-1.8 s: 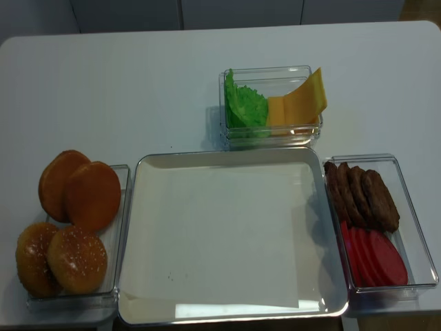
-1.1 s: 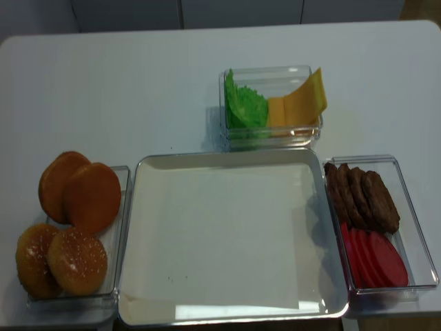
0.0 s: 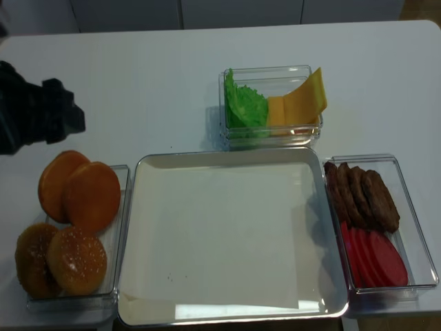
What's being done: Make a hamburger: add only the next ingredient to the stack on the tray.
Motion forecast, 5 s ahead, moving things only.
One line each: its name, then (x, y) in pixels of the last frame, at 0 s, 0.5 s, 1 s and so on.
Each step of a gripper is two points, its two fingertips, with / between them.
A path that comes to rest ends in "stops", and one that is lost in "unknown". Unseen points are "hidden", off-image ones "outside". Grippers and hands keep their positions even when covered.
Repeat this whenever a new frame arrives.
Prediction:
plain bottom bun: (65, 186) (65, 186) (65, 186) (65, 186) (65, 184) (65, 176) (65, 168) (61, 119) (113, 92) (191, 148) hidden
sesame top bun: (77, 260) (77, 260) (77, 260) (77, 260) (77, 259) (78, 255) (78, 252) stops
clear plastic bun container: (80, 236) (80, 236) (80, 236) (80, 236) (80, 235) (80, 232) (81, 229) stops
black robot gripper: (83, 127)/(69, 132) (77, 134)/(61, 140) (70, 141)/(54, 148) (69, 159)/(54, 165) (68, 171)/(54, 176) (65, 164)/(54, 168) (63, 156)/(55, 160) (55, 109)/(48, 114) (106, 83)/(99, 88) (191, 142)/(183, 145) (224, 189)/(215, 189)

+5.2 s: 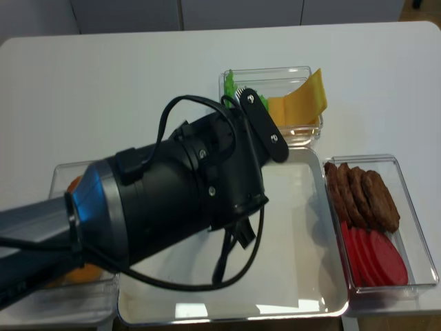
white paper sheet: (212, 237) (212, 237) (217, 234) (224, 231) (225, 229) stops
black robot gripper: (225, 198)/(216, 197) (224, 212)/(215, 211) (229, 225)/(219, 224) (235, 228)/(224, 227) (245, 228)/(225, 226) (229, 211)/(202, 209) (172, 172)/(149, 173) (115, 133)/(97, 137) (81, 109)/(65, 116) outside outside

